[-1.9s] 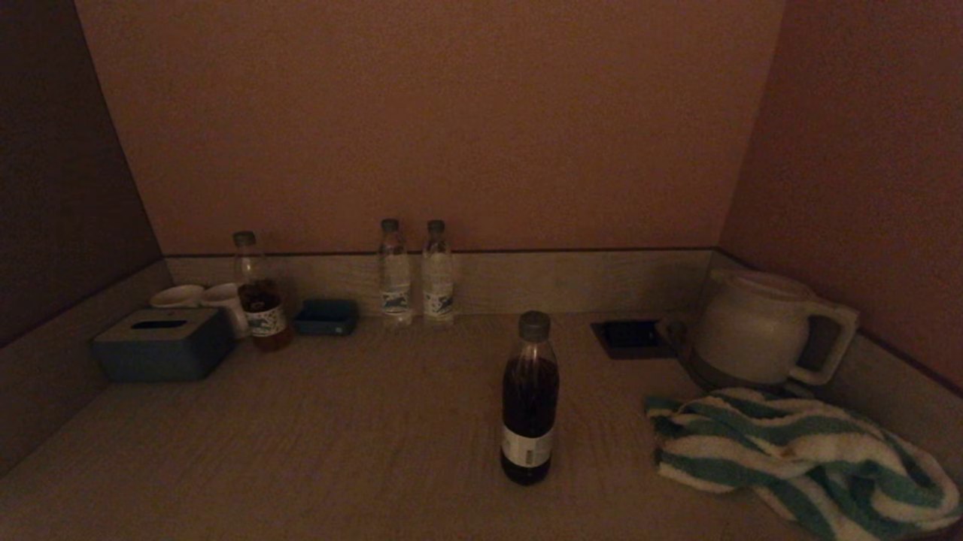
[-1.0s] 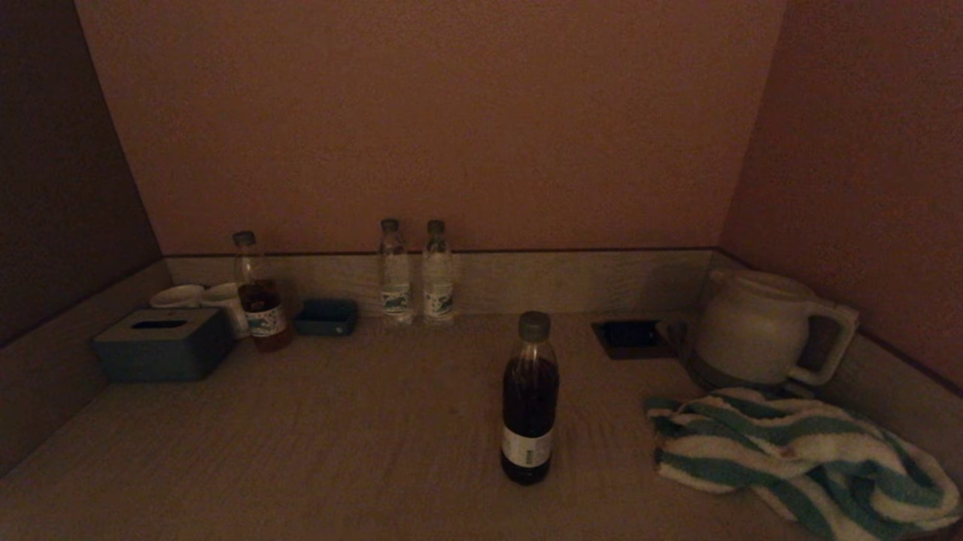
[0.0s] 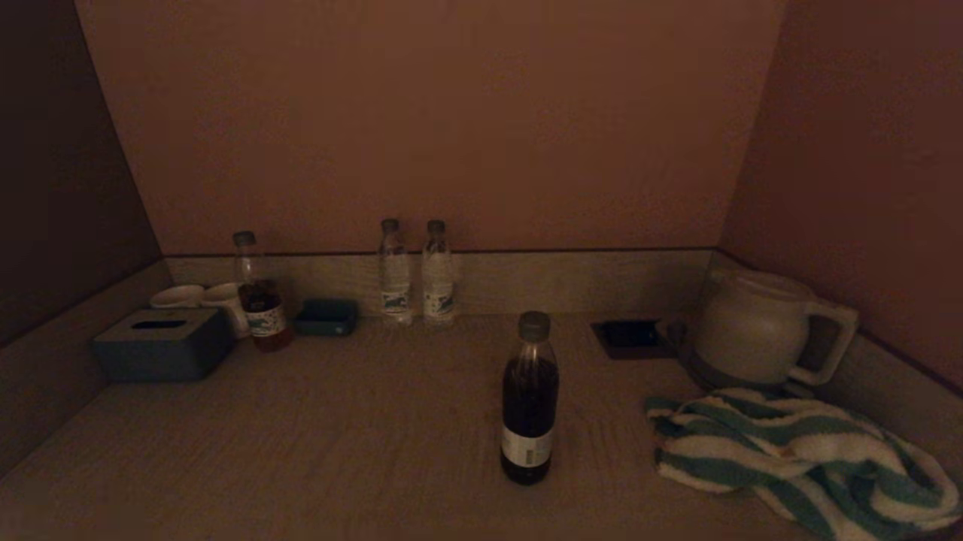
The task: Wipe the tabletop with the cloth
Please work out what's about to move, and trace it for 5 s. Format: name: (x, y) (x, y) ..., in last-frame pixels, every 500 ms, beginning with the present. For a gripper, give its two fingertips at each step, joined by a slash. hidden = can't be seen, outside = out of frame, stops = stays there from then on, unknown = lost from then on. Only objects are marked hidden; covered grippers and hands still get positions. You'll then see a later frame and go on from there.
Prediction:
robot's right gripper: outside (930, 432)/(931, 432) (787, 363)/(787, 362) (660, 336)/(661, 336) (605, 333)/(606, 333) (603, 324)/(604, 324) (602, 325)/(603, 325) (604, 326)/(605, 325) (608, 328)/(609, 328) (571, 351)/(606, 333) (530, 373)/(589, 338)

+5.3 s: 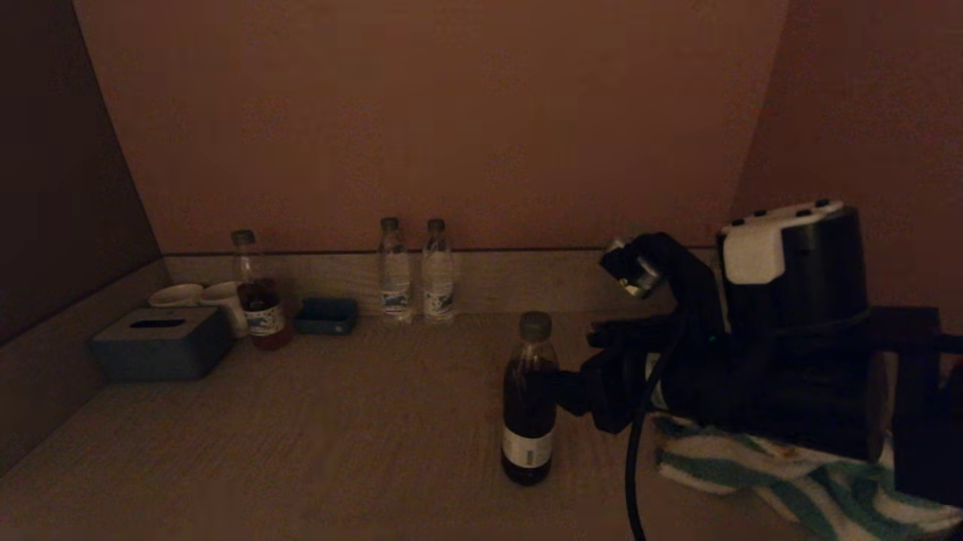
robot's right gripper: (517, 370)/(583, 333) (498, 360)/(568, 324) (488, 358)/(558, 323) (474, 352)/(543, 319) (474, 333)/(542, 305) (489, 334)/(557, 306) (506, 335)/(575, 308) (507, 335)/(575, 308) (519, 332)/(558, 316) (526, 329)/(545, 322) (523, 313)/(541, 305)

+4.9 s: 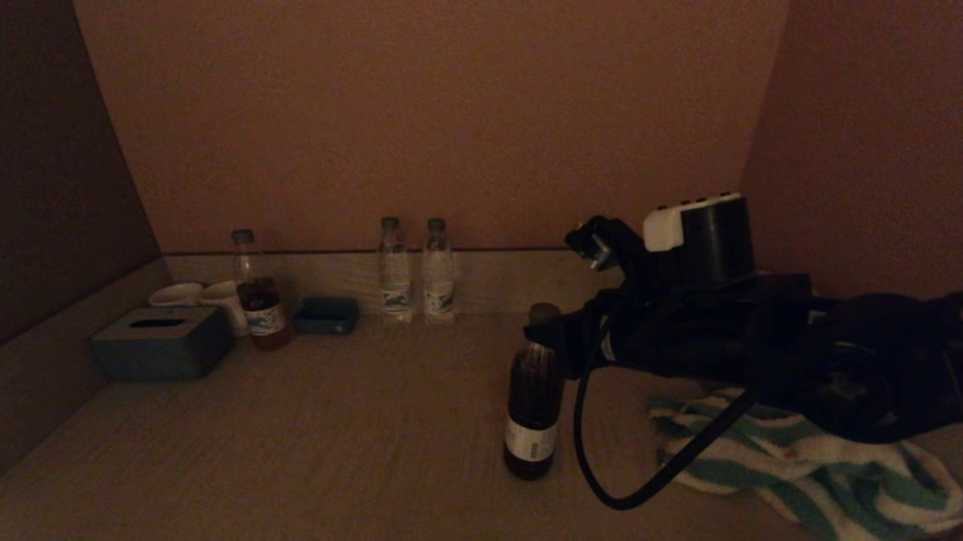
dark drink bottle: (536, 395) (533, 355) (544, 322) (544, 298) (518, 299) (476, 302) (434, 305) (407, 313) (387, 319) (367, 332) (353, 347)
robot's right gripper: (524, 324)/(543, 316) (520, 282)/(540, 275) (536, 239)/(555, 235) (539, 233)/(557, 229) (505, 226)/(523, 222) (457, 212)/(475, 207) (407, 235)/(426, 229) (386, 243)/(405, 236) (365, 251)/(384, 243) (341, 269)/(360, 260) (321, 287)/(341, 277)

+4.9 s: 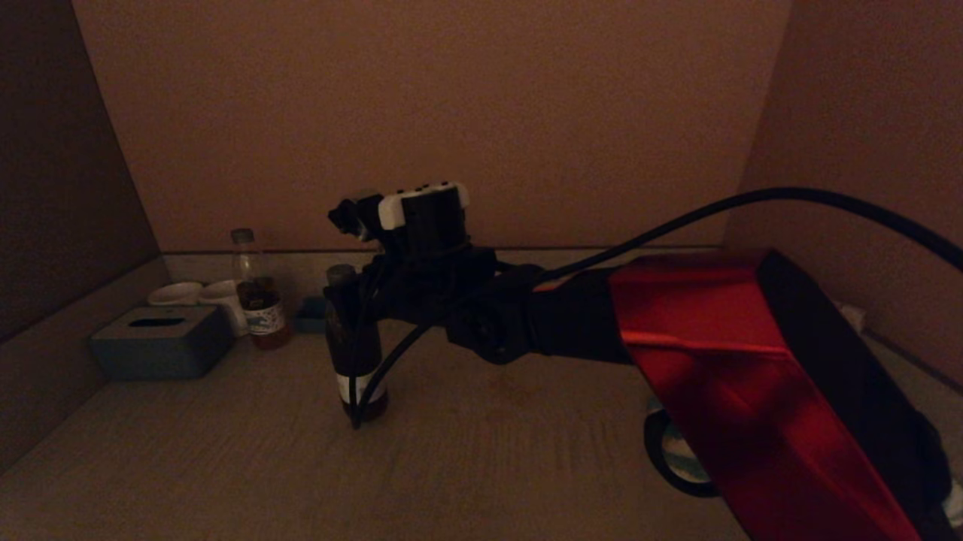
dark drink bottle: (354, 346) (348, 355) (346, 359) stops
robot's right gripper: (324, 285)/(343, 275) (317, 296)/(336, 286) (316, 300)/(335, 290) (317, 302)/(337, 292) (317, 303)/(337, 293) (309, 311)/(345, 292) (298, 315)/(354, 285) (321, 266)/(391, 234) (427, 226)/(489, 201) (577, 224)/(577, 224) (713, 273)/(713, 273)

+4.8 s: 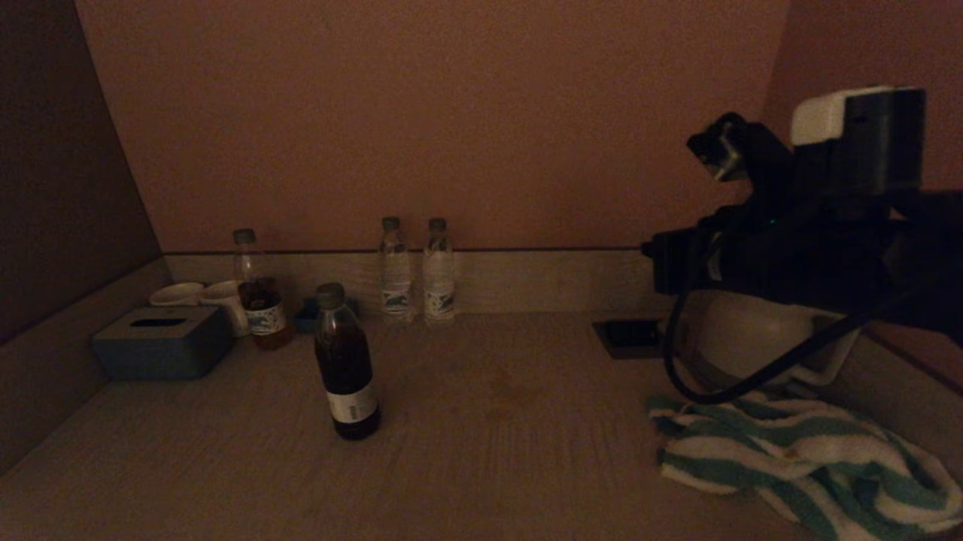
robot's right gripper: (645, 241)/(645, 241) (769, 341)/(770, 341) (774, 403)/(775, 403) (768, 410)/(768, 411) (763, 416)/(764, 416) (756, 420)/(770, 423) (732, 416)/(790, 428) (712, 419)/(784, 434) (690, 418)/(760, 434) (698, 421)/(748, 432) (725, 426)/(727, 426)

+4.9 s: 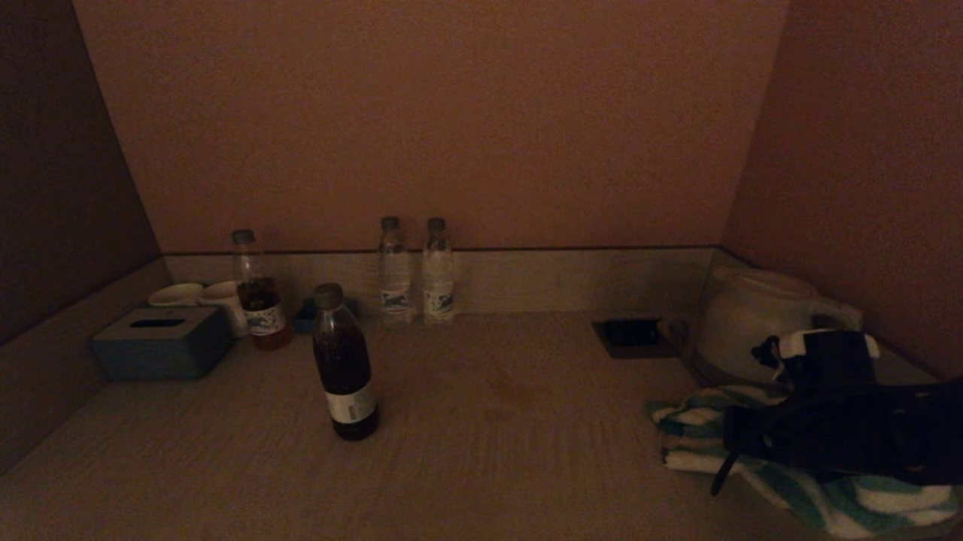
green and white striped cloth: (807, 455) (799, 453) (749, 418) (698, 384) (662, 348) (651, 323) (676, 358) (697, 404) (692, 420) (686, 425) (685, 426)
robot's right gripper: (725, 427)/(727, 427) (715, 415)/(717, 415) (678, 341)/(680, 341) (629, 286)/(630, 286) (599, 230)/(600, 230) (621, 171)/(623, 171) (683, 254)/(685, 253) (747, 335)/(748, 335) (717, 360)/(718, 360) (695, 386)/(702, 386) (677, 374)/(726, 370)

